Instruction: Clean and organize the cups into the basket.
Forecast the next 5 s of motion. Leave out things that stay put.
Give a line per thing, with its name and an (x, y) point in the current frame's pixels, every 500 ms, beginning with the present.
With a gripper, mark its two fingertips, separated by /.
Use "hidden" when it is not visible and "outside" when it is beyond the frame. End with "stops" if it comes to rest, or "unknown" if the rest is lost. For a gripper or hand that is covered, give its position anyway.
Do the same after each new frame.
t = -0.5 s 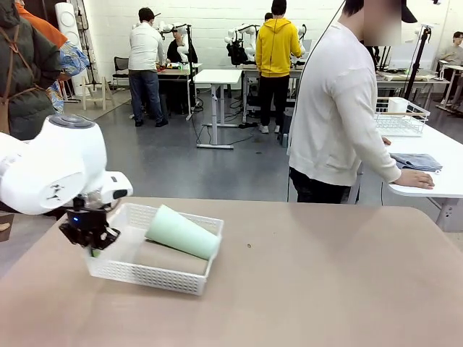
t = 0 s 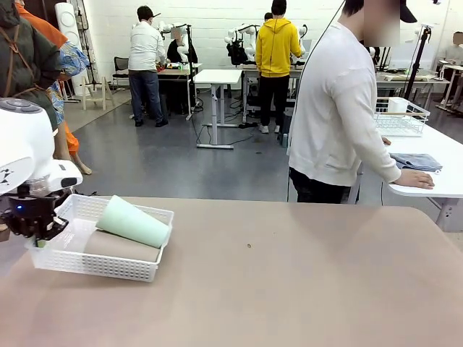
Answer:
white plastic basket: (101, 239) (96, 241) (92, 244) stops
mint green cup: (132, 222) (125, 223) (119, 225) stops
beige cup: (121, 249) (115, 251) (109, 253) stops
robot's left gripper: (42, 245)/(40, 245) (24, 256)/(21, 255) (30, 255)/(28, 255) (36, 257)/(24, 254) (44, 256)/(15, 250) (44, 251)/(6, 243) (35, 220)/outside (72, 207)/(27, 203) (72, 207)/(27, 202) (72, 206)/(26, 202) (71, 206)/(26, 206)

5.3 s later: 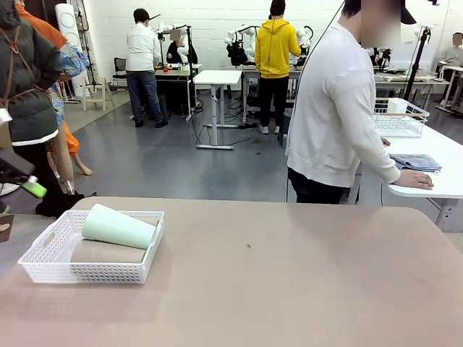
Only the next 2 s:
robot's left gripper: (41, 196)/(6, 211) outside outside outside outside

